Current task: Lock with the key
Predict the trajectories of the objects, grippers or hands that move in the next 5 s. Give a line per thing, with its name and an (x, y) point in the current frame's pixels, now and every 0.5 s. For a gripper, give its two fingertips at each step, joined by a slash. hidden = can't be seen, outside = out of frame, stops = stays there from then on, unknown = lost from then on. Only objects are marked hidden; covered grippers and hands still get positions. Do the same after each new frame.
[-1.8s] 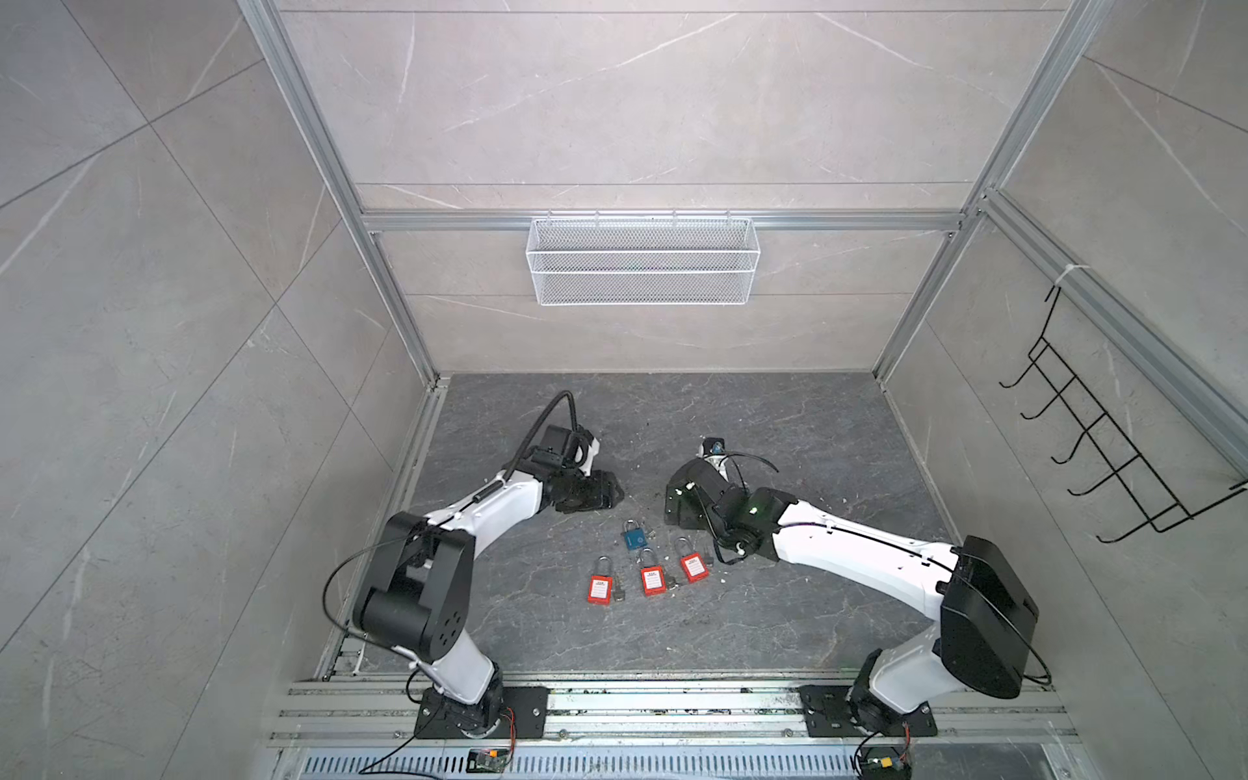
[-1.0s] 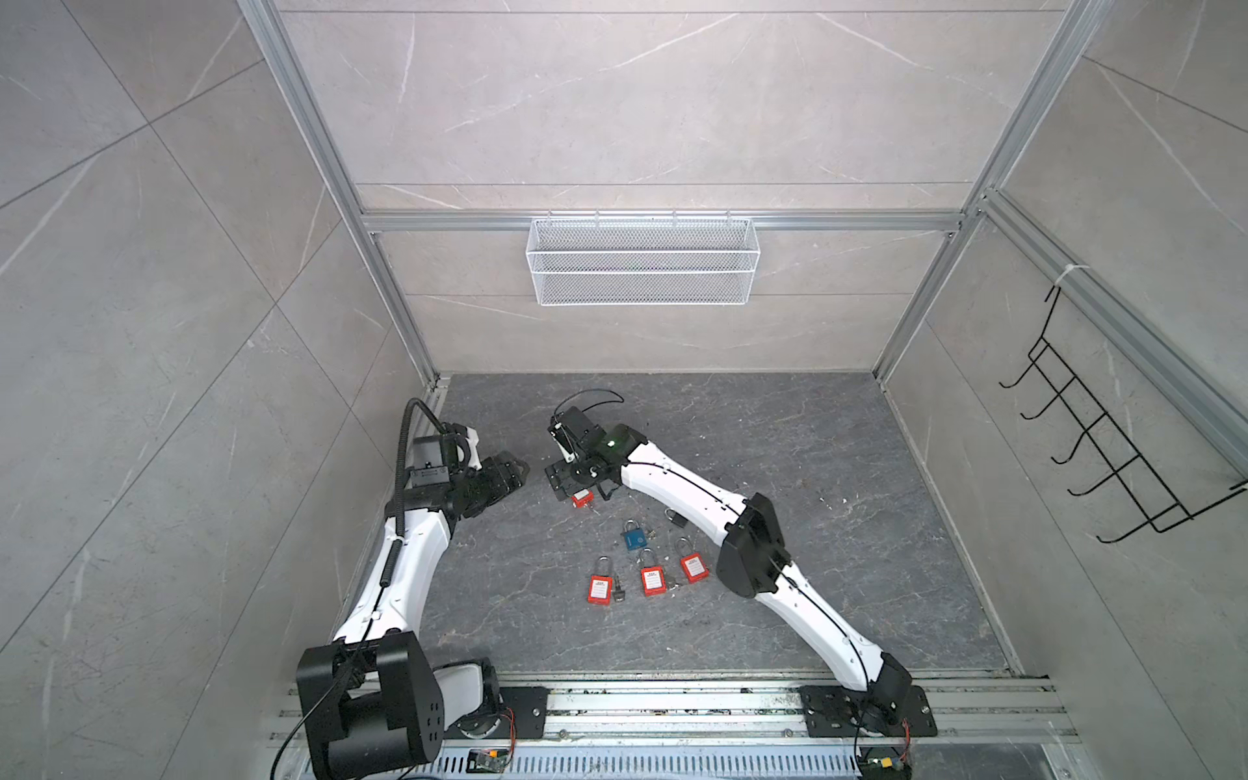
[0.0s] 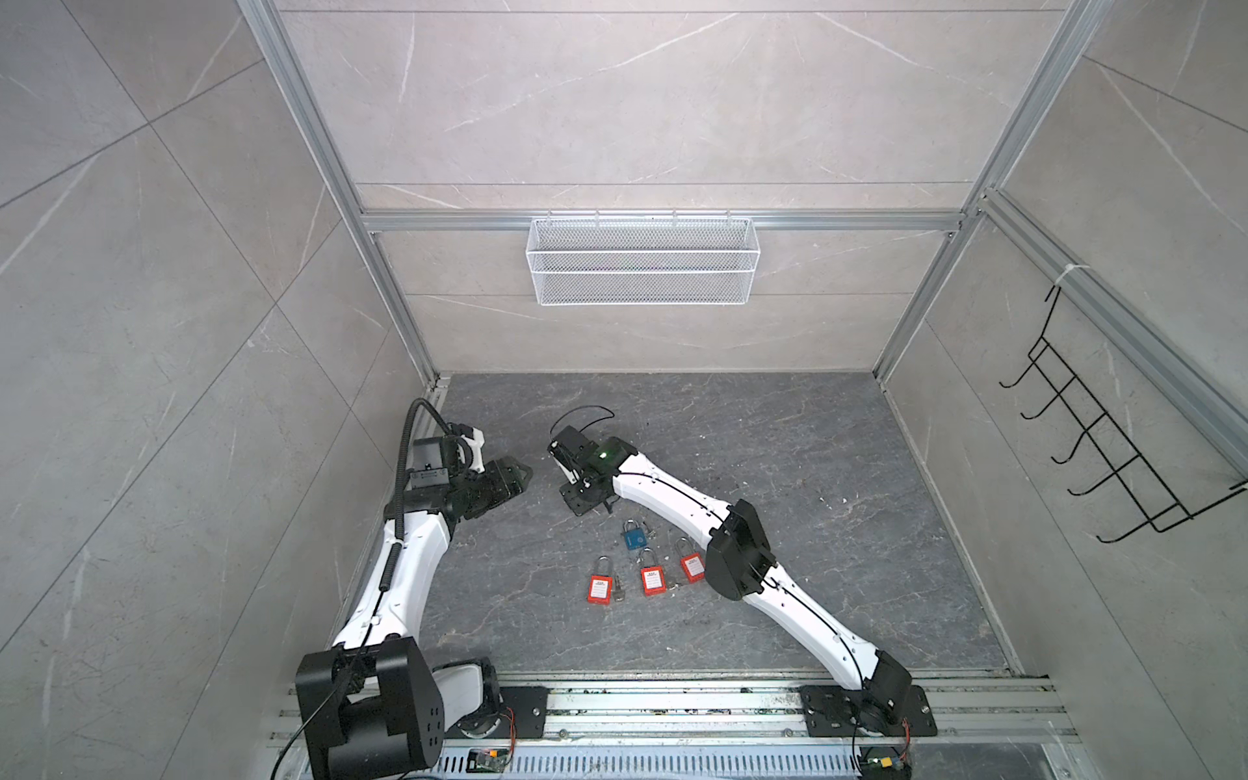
red padlock: hidden (585, 495) (632, 517) (639, 530) (645, 538) (651, 544) (655, 542) (657, 541) (657, 542) (659, 553) (661, 557)
robot's left gripper: (502, 489)/(530, 472) (511, 490)/(537, 487) (584, 499)/(595, 516) (602, 507)/(609, 532) (613, 523)/(616, 542) (620, 538)/(620, 539) (621, 538)/(621, 540) (622, 542)/(622, 544) (626, 543)/(626, 545) (634, 556)/(634, 558) (643, 556)/(644, 558)
robot's right gripper: (576, 502)/(589, 493) (596, 504)/(606, 489) (644, 535)/(649, 516) (654, 551)/(657, 530) (660, 556)/(661, 535) (666, 562)/(666, 540) (671, 553)/(672, 520) (671, 557)/(671, 534) (670, 556)/(669, 544) (676, 569)/(675, 557) (674, 568)/(673, 556)

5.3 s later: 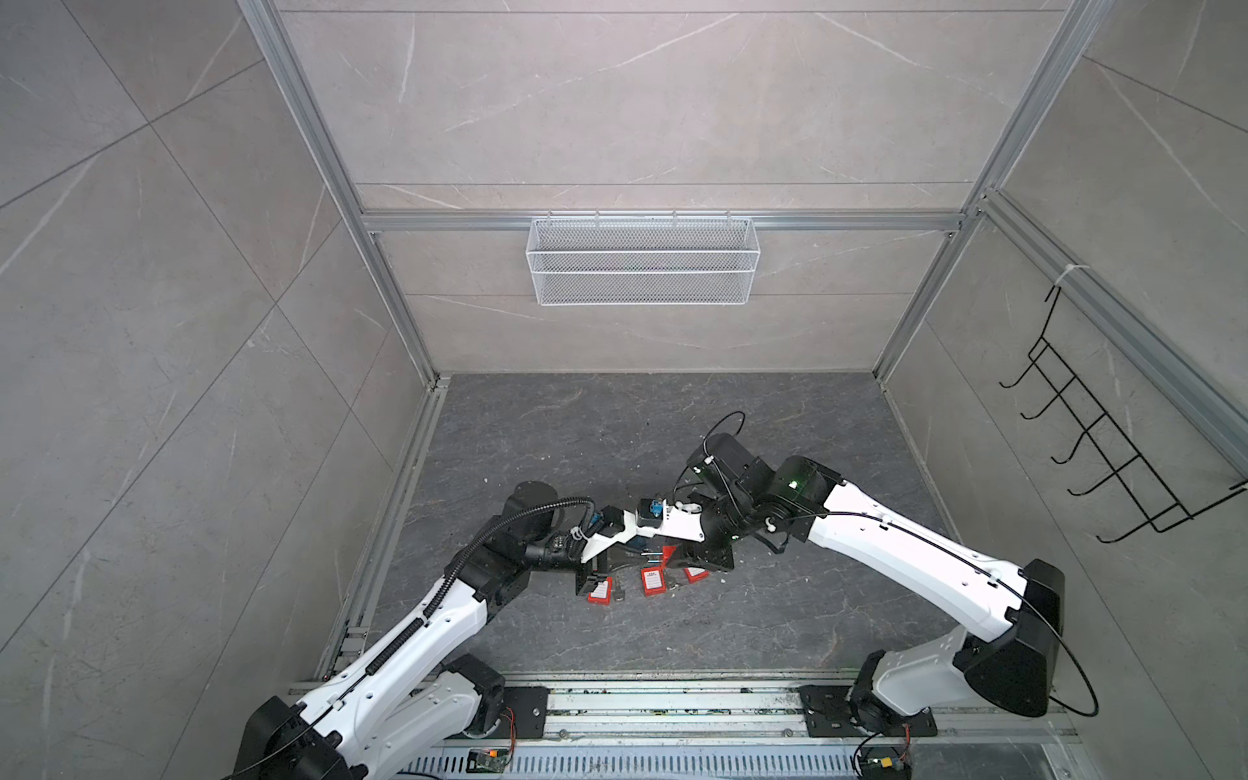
red padlock: (663, 556) (673, 556) (673, 553) (673, 549) (675, 555) (674, 557) (654, 554) (611, 548) (577, 543) stops
robot's left gripper: (646, 557)/(647, 559) (645, 555)/(646, 557) (646, 555)/(646, 557) (647, 552)/(647, 554) (648, 555)/(648, 557) (647, 554)/(647, 556) (627, 548)/(627, 550) (588, 545)/(588, 547) (569, 532)/(569, 534) (577, 537)/(578, 538) (583, 527)/(584, 533)
robot's right gripper: (669, 565)/(668, 544) (702, 566)/(702, 538) (702, 568)/(703, 546) (704, 558)/(707, 534) (705, 566)/(705, 548) (702, 566)/(702, 565) (713, 568)/(713, 567) (711, 552)/(711, 551) (711, 557)/(711, 555) stops

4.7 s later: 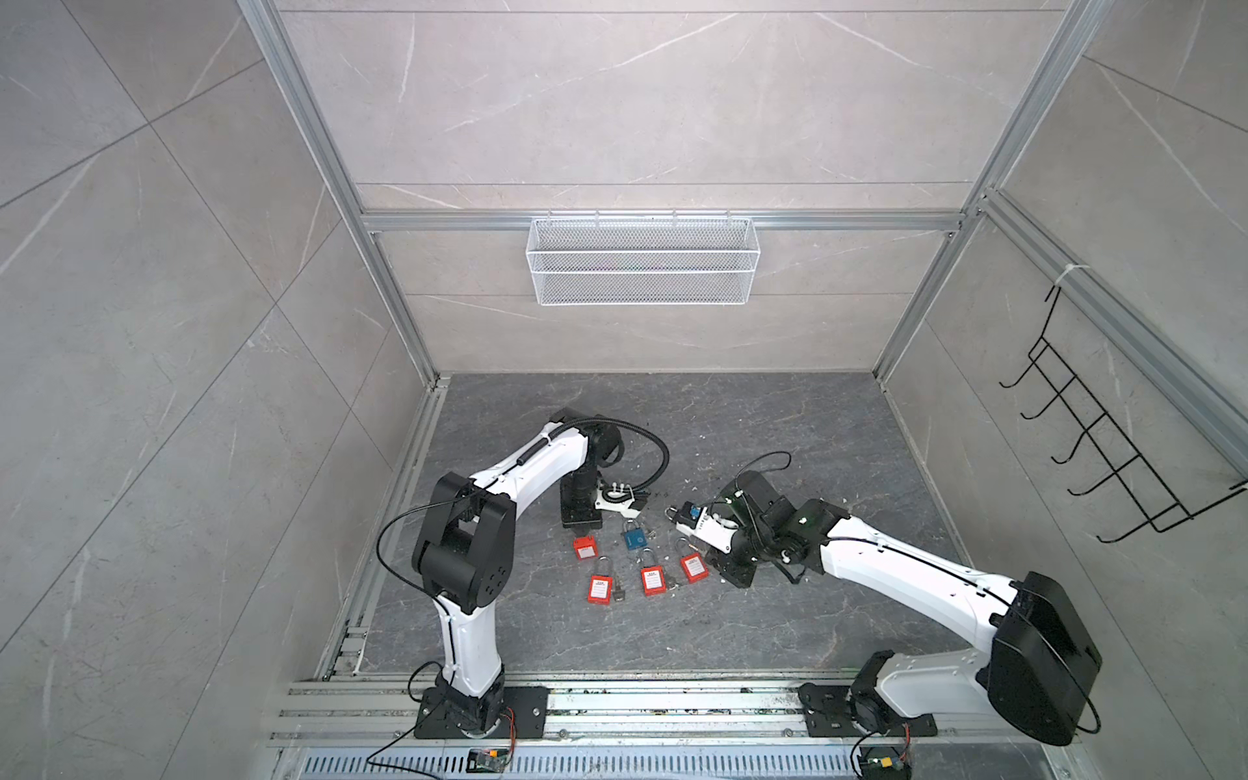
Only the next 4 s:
robot's left gripper: (581, 535)/(581, 536) (585, 518)/(586, 528) (581, 492)/(584, 503) (539, 451)/(552, 458) (533, 484)/(550, 488) (534, 490)/(552, 494) (521, 494)/(546, 497) (486, 512)/(529, 511) (482, 501)/(528, 500)
robot's right gripper: (708, 561)/(708, 560) (706, 564)/(706, 563) (692, 552)/(692, 551) (628, 529)/(629, 529) (597, 527)/(598, 527) (597, 534)/(606, 533) (615, 502)/(640, 497) (770, 481)/(819, 479) (799, 486)/(847, 491)

